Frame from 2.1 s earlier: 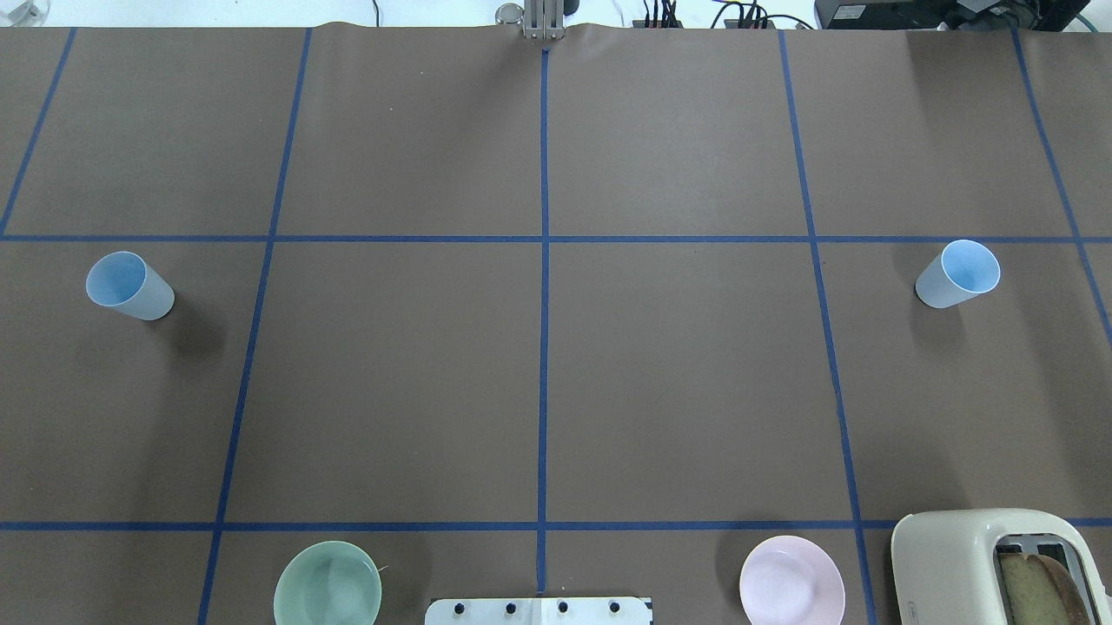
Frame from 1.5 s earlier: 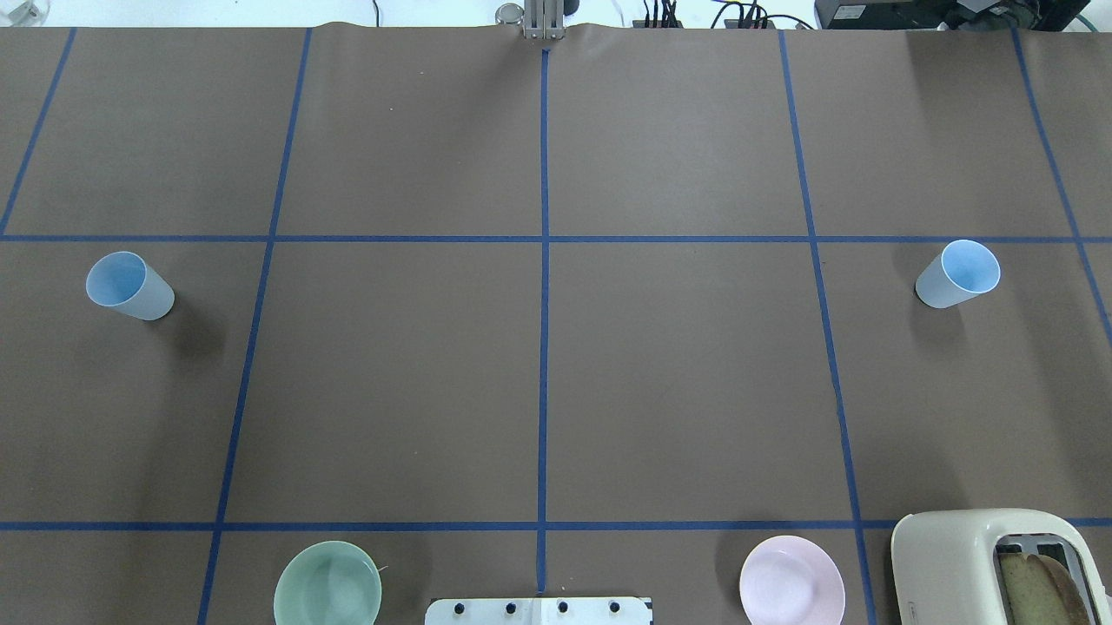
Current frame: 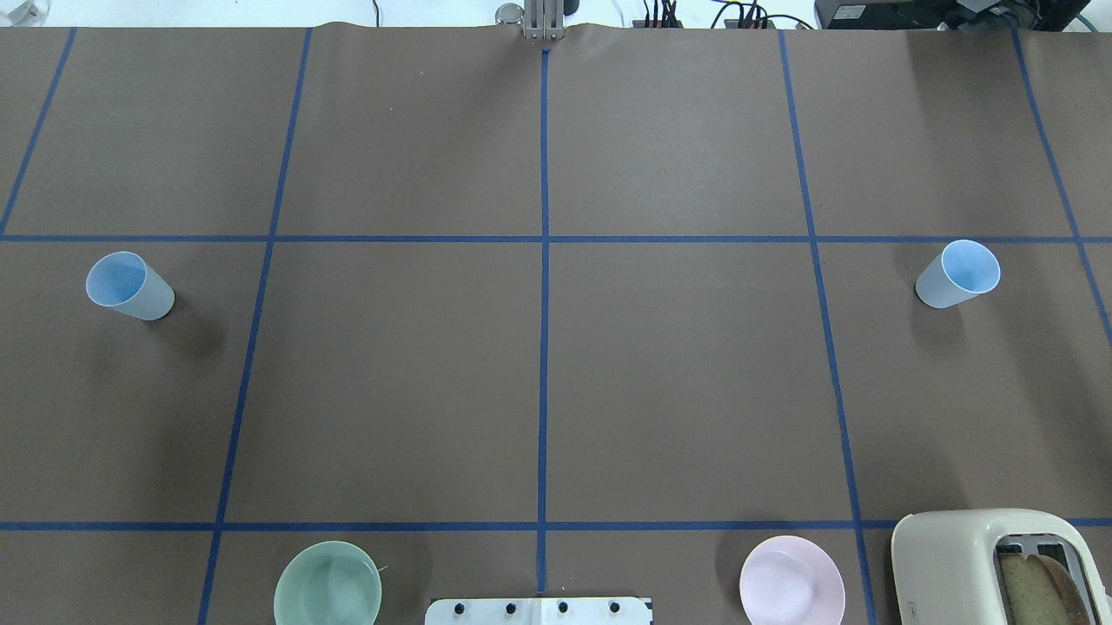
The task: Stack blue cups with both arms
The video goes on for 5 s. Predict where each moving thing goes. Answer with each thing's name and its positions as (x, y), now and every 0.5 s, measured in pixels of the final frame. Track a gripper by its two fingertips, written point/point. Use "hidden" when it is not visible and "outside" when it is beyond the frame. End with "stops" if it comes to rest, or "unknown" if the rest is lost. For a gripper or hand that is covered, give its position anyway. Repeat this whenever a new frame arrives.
light blue cup: (129, 286) (129, 286) (129, 286) (131, 285) (137, 281) (192, 248) (384, 272) (511, 311) (550, 327) stops
robot's left gripper: outside outside (41, 231)/(96, 251) (87, 259)/(124, 275) (122, 265)/(123, 266) (175, 231)/(177, 231) (361, 262)/(363, 263) (503, 312)/(505, 312) (519, 323)/(520, 323) (522, 325)/(526, 325) (480, 303)/(542, 307)

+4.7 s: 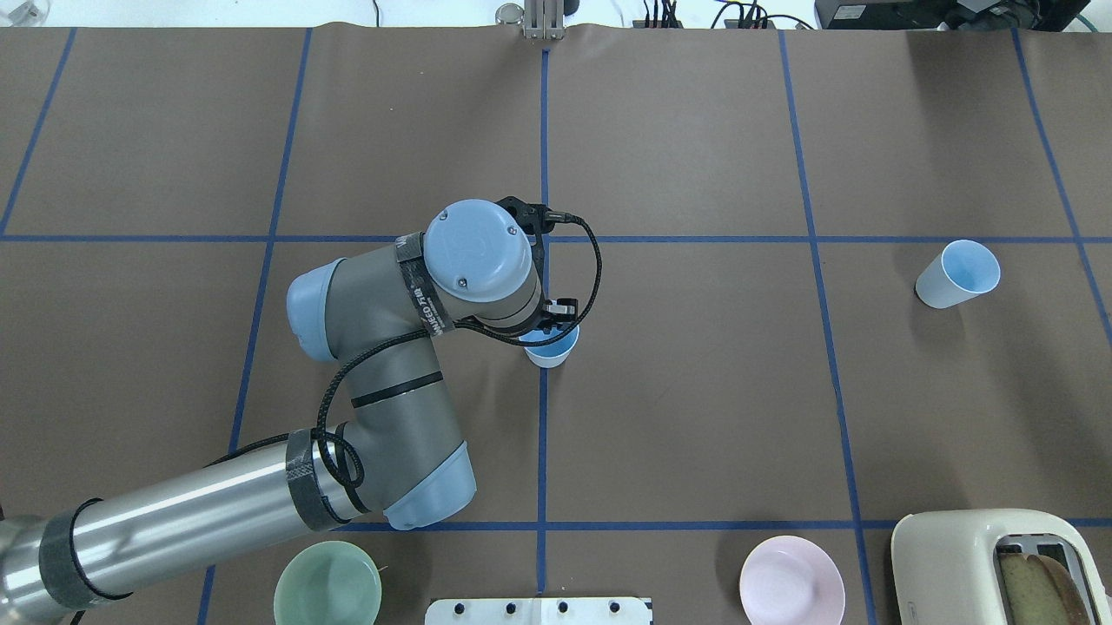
light blue cup: (957, 274) (957, 274) (957, 274) (957, 274) (957, 274) (957, 274) (957, 274) (960, 273) (961, 269) (894, 214) (777, 180)
robot's left gripper: (512, 323)/(537, 324) (435, 273)/(505, 282) (214, 179)/(284, 200) outside outside outside stops
robot's right gripper: outside outside outside (1049, 181)/(1106, 162) (992, 221)/(1050, 200) (970, 255)/(1022, 231) (971, 262)/(1015, 240) (985, 259)/(997, 253) (991, 251)/(992, 250) (974, 194)/(975, 193) (801, 154)/(803, 155)

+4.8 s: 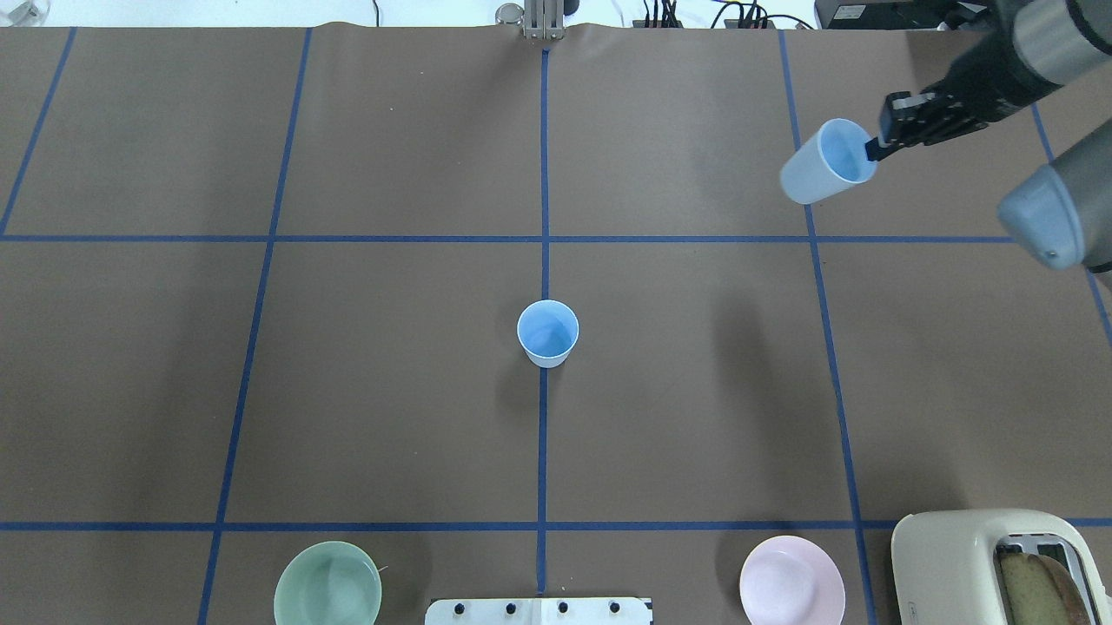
light blue cup: (829, 161) (674, 218) (566, 281) (559, 306) (554, 322) stops
robot's right gripper: (870, 155)/(872, 155) (683, 189)/(685, 190) (599, 276)/(601, 276) (591, 308)/(592, 308) (584, 321)/(586, 321) (577, 321)/(579, 322) (576, 320)/(580, 320) (559, 285)/(604, 288) (629, 172)/(705, 176) (840, 74)/(914, 68) (1070, 107)/outside

